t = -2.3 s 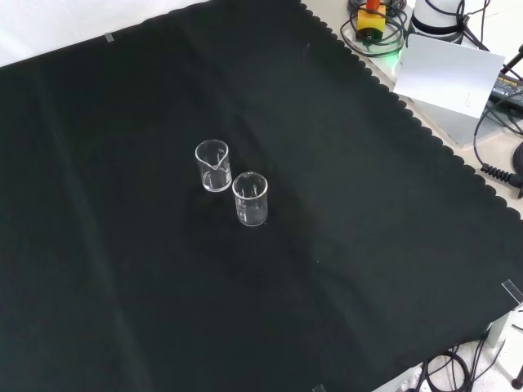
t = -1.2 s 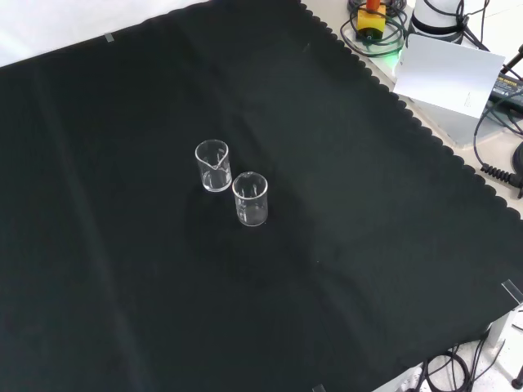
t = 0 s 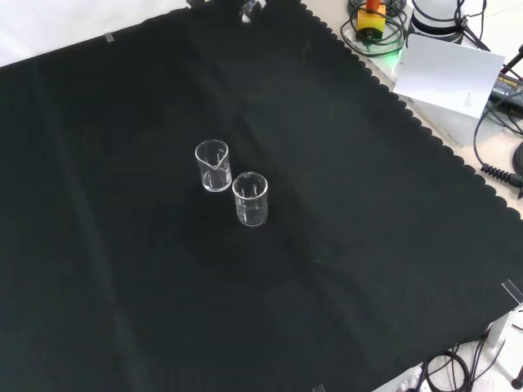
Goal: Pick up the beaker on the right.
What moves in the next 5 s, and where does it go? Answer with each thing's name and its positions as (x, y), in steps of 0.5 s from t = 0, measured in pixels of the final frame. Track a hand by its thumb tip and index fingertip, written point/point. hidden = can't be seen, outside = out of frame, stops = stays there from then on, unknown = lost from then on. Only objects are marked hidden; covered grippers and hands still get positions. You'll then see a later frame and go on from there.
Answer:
white five-fingered robot hand: (245, 20)/(191, 8) (239, 62)/(184, 49) (237, 86)/(181, 78) (235, 110)/(178, 107) (242, 122)/(183, 121) (242, 130)/(183, 130) (239, 135)/(180, 135) (238, 140)/(179, 139) (237, 145)/(178, 145) (236, 149)/(178, 151) (236, 152)/(180, 155)

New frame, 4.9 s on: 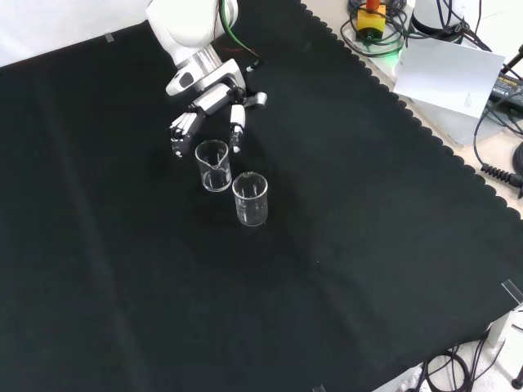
clear glass beaker: (213, 166) (213, 166) (213, 166) (213, 166) (213, 166) (213, 166) (214, 166) (216, 169) (215, 168) (212, 163) (209, 145)
white five-fingered robot hand: (236, 151)/(180, 154) (237, 154)/(180, 157) (237, 156)/(181, 160) (237, 158)/(181, 162) (237, 160)/(182, 164) (237, 162)/(182, 166) (237, 164)/(182, 169) (240, 168)/(184, 174) (238, 167)/(189, 175) (235, 163)/(192, 171) (232, 146)/(187, 152)

